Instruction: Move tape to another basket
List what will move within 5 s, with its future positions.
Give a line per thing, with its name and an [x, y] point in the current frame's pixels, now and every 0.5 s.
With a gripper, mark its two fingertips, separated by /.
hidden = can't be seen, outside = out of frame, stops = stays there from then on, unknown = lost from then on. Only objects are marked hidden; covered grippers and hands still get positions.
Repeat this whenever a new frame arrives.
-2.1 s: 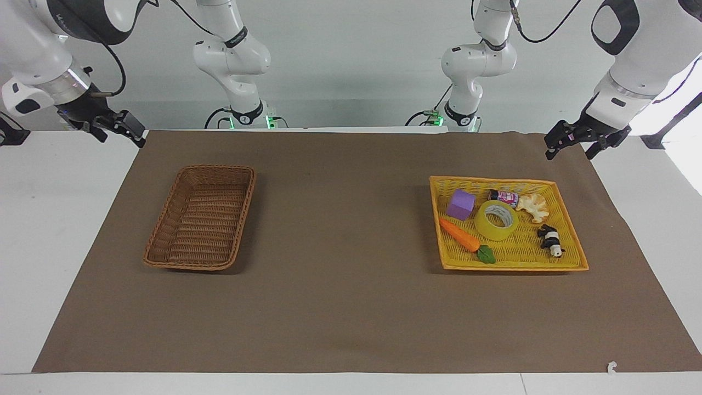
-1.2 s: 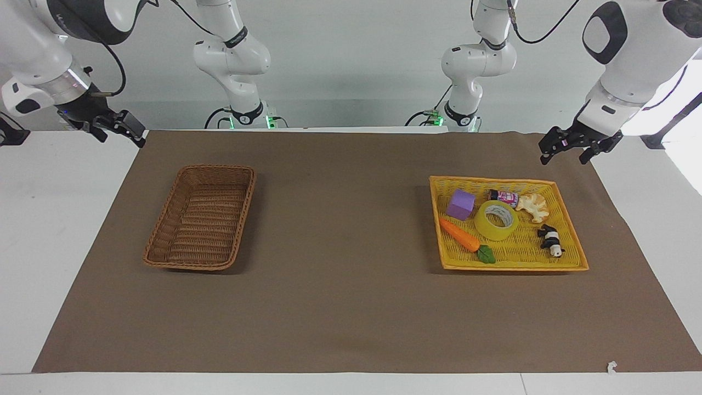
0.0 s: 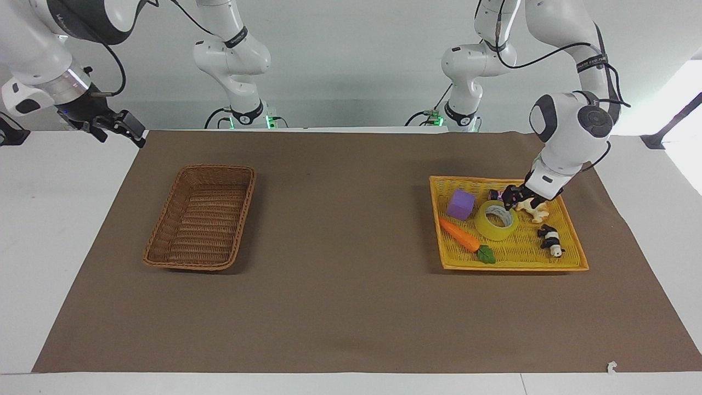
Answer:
yellow tape roll: [496, 221] [496, 221] [496, 221] [496, 221] [496, 222] [503, 215] [441, 200] [380, 180] [359, 169] [351, 166] [350, 166]
robot's left gripper: [508, 209]/[533, 207] [510, 216]/[532, 214] [501, 223]/[522, 220] [500, 226]/[518, 223] [504, 226]/[510, 225] [520, 219]/[527, 218] [451, 206]/[458, 205] [385, 185]/[392, 185] [370, 179]/[377, 179] [359, 174]/[366, 175] [359, 174]/[366, 175]
robot's right gripper: [105, 139]/[141, 144] [105, 139]/[141, 144] [105, 139]/[141, 144] [105, 139]/[141, 144] [105, 139]/[141, 144] [105, 139]/[141, 144] [108, 138]/[144, 141] [138, 138]/[169, 134] [174, 136]/[198, 123] [222, 134]/[239, 113] [267, 148]/[283, 123]

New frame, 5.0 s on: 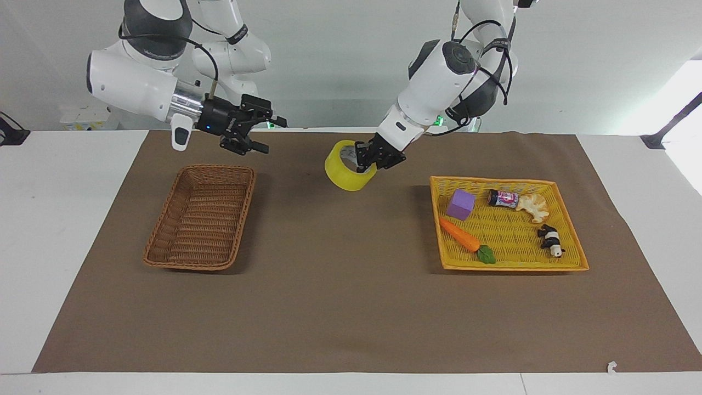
robot's left gripper: [359, 174]/[366, 175] [355, 171]/[362, 172] [354, 171]/[361, 172] [354, 169]/[361, 170] [354, 168]/[361, 169] [354, 168]/[361, 169] [354, 168]/[361, 169] [355, 167]/[362, 168] [351, 166]/[366, 168] [360, 154]/[382, 157] [411, 150]/[443, 150]
robot's right gripper: [268, 148]/[284, 124] [302, 160]/[321, 137] [314, 162]/[332, 141] [319, 161]/[337, 144] [323, 160]/[340, 145] [324, 161]/[342, 146] [328, 160]/[341, 149] stops

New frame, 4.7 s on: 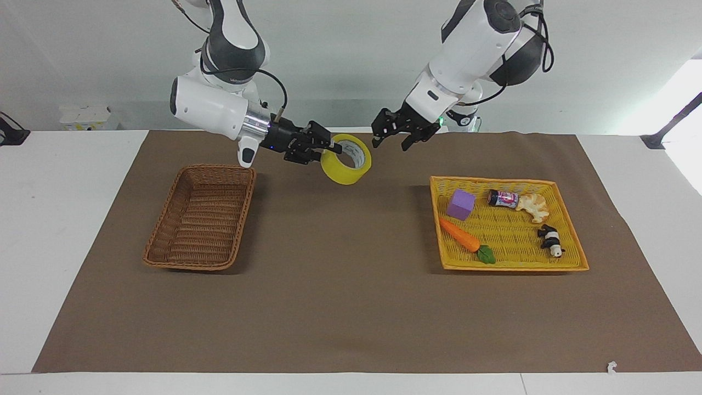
yellow tape roll: [346, 159] [343, 159] [274, 174] [223, 195] [216, 210] [210, 213] stops
robot's left gripper: [376, 145]/[403, 148] [459, 165]/[489, 163] [527, 182]/[556, 172] [541, 182]/[569, 171] [543, 178]/[570, 166] [546, 167]/[575, 159] [539, 161]/[570, 156] [536, 161]/[569, 158] [535, 182]/[567, 179] [541, 162]/[574, 160] [531, 154]/[568, 152]
robot's right gripper: [330, 160]/[341, 150] [327, 160]/[338, 151] [259, 176]/[269, 168] [206, 192]/[212, 188] [204, 211]/[212, 206] [190, 209]/[203, 202] [147, 201]/[173, 189] [138, 153]/[173, 150] [110, 133]/[149, 136] stops

